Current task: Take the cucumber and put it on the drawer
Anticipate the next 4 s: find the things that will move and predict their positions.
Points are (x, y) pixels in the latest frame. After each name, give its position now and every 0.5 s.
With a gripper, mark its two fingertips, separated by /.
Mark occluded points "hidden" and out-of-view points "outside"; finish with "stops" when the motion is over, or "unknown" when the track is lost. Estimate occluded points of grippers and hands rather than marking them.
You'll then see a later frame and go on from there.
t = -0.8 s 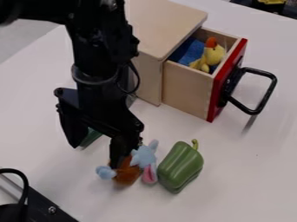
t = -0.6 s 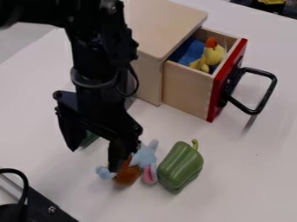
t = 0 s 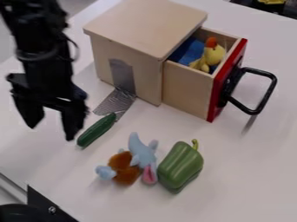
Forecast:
green cucumber: (97, 130) (97, 130) (97, 130) (91, 133) (82, 110) (91, 41) (117, 11) (123, 15) (123, 13)
black robot gripper: (32, 127)/(70, 140) (36, 122)/(69, 132) (69, 131)/(94, 141) (79, 137)/(96, 145) (72, 114)/(86, 118) (80, 44)/(98, 49) (109, 14)/(124, 18) (114, 15)/(133, 20) (109, 1)/(141, 8)

